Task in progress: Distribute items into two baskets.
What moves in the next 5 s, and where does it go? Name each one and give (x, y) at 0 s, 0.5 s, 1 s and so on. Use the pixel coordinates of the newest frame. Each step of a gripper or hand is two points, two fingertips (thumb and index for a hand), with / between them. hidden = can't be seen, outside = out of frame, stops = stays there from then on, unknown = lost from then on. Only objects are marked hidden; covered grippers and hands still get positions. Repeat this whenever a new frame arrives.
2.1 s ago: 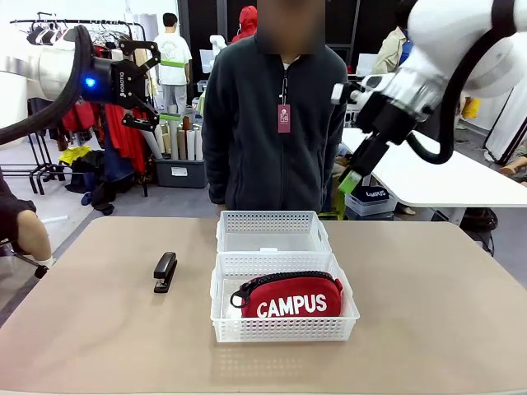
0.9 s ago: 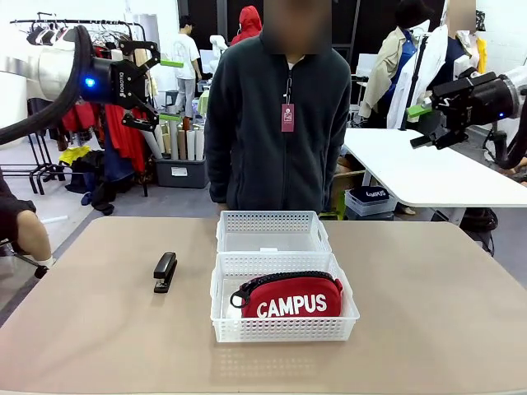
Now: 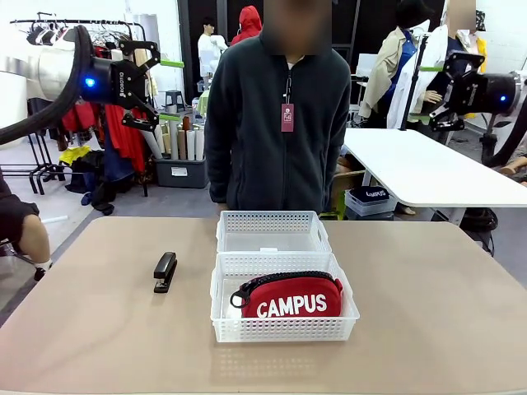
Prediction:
hand on the left: (225, 217)/(221, 225) (224, 217)/(221, 225) (213, 178)/(217, 184) (190, 195)/(178, 218) (188, 204)/(174, 230) (194, 202)/(180, 227) (200, 199)/(186, 223) (207, 196)/(192, 218) (209, 197)/(194, 218) stops
robot's left gripper: (183, 67)/(180, 115) (183, 67)/(180, 115) (183, 67)/(180, 115) (183, 67)/(180, 115) (183, 67)/(180, 115) (183, 67)/(180, 115) (183, 67)/(180, 115) (203, 101)/(187, 142) (211, 140)/(185, 171) (213, 139)/(187, 171) (202, 189)/(166, 202)
robot's right gripper: (411, 114)/(420, 70) (415, 100)/(425, 56) stops

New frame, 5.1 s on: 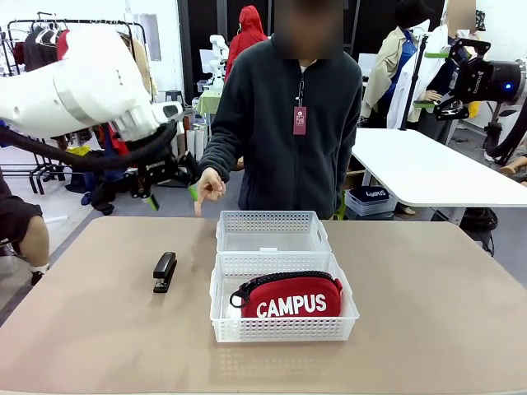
black stapler: (165, 272) (165, 272) (165, 272) (165, 272) (165, 272) (164, 272) (164, 272) (163, 272) (159, 240) (152, 183) (152, 142)
hand on the left: (212, 195)/(198, 216) (211, 196)/(196, 216) (212, 194)/(198, 216) (211, 195)/(197, 217) (210, 196)/(194, 218) (209, 196)/(193, 217) (208, 195)/(194, 214) (207, 193)/(194, 211) (228, 187)/(224, 192) (236, 211)/(232, 219) (236, 218)/(232, 225)
robot's left gripper: (195, 200)/(158, 209) (182, 231)/(148, 228) (191, 240)/(157, 237) (183, 244)/(149, 239) (178, 253)/(143, 250) (178, 266)/(143, 264) (170, 270)/(152, 269) (168, 271)/(156, 270) (163, 244)/(150, 244) (158, 179)/(144, 178) (158, 135)/(144, 135)

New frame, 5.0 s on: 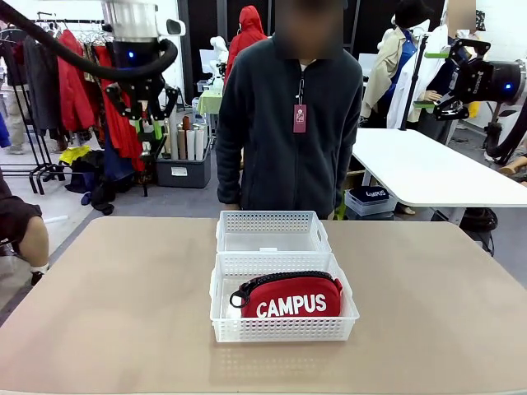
black stapler: (152, 142) (152, 137) (152, 137) (152, 137) (157, 138) (172, 141) (186, 143) (201, 150) (218, 162) (235, 174) (249, 184)
hand on the left: (236, 218)/(232, 225) (232, 216)/(229, 225) (232, 190)/(228, 198) (244, 174)/(242, 188) (256, 194)/(252, 217) (258, 188)/(254, 211) (261, 183)/(255, 205) (261, 179)/(255, 201) stops
hand on the right: (328, 221)/(329, 228) (322, 219)/(324, 225) (318, 217)/(319, 224) outside outside outside outside outside outside outside outside
robot's left gripper: (158, 135)/(144, 135) (159, 132)/(145, 131) (159, 132)/(145, 132) (159, 132)/(145, 132) (159, 132)/(145, 132) (159, 132)/(145, 132) (176, 136)/(165, 133) (210, 145)/(204, 140) (213, 146)/(207, 142) (219, 161)/(215, 156) (246, 185)/(243, 179)

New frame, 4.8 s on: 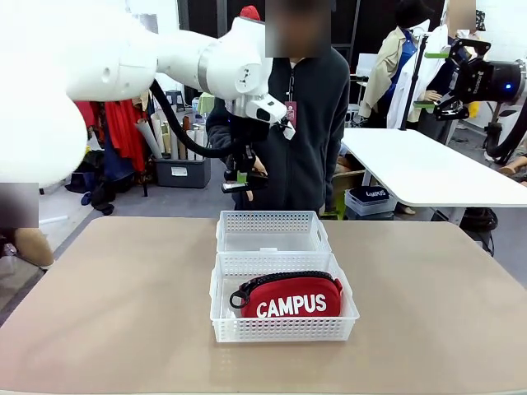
black stapler: (245, 181) (254, 189) (257, 201) (263, 217) (268, 232) (269, 239) stops
hand on the left: (259, 179)/(251, 200) (259, 179)/(252, 201) (258, 179)/(251, 200) (257, 178)/(252, 198) (258, 178)/(253, 197) (255, 180)/(251, 193) (243, 194)/(239, 205) (229, 212)/(224, 221) (229, 218)/(225, 226) (232, 219)/(228, 227) outside
robot's left gripper: (239, 179)/(236, 173) (250, 185)/(248, 180) (251, 192)/(249, 187) (260, 220)/(258, 214) (265, 234)/(264, 228) (266, 239)/(266, 234) (266, 239)/(265, 227) (266, 233)/(264, 218) stops

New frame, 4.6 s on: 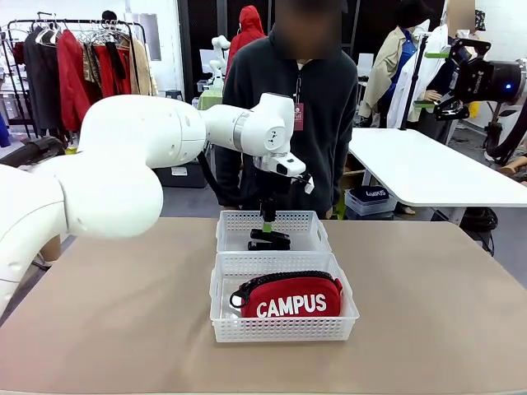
hand on the right: (325, 219)/(326, 226) (328, 219)/(329, 227) (330, 220)/(331, 227) outside outside outside outside outside (336, 219)/(340, 225) stops
robot's left gripper: (267, 231)/(265, 216) (270, 226)/(266, 213) (275, 194)/(261, 187) (273, 187)/(256, 182) (269, 177)/(251, 177) (258, 129)/(237, 143) (210, 105)/(190, 127) (165, 100)/(151, 131) (146, 89)/(145, 124) (143, 78)/(145, 113) (145, 71)/(146, 107)

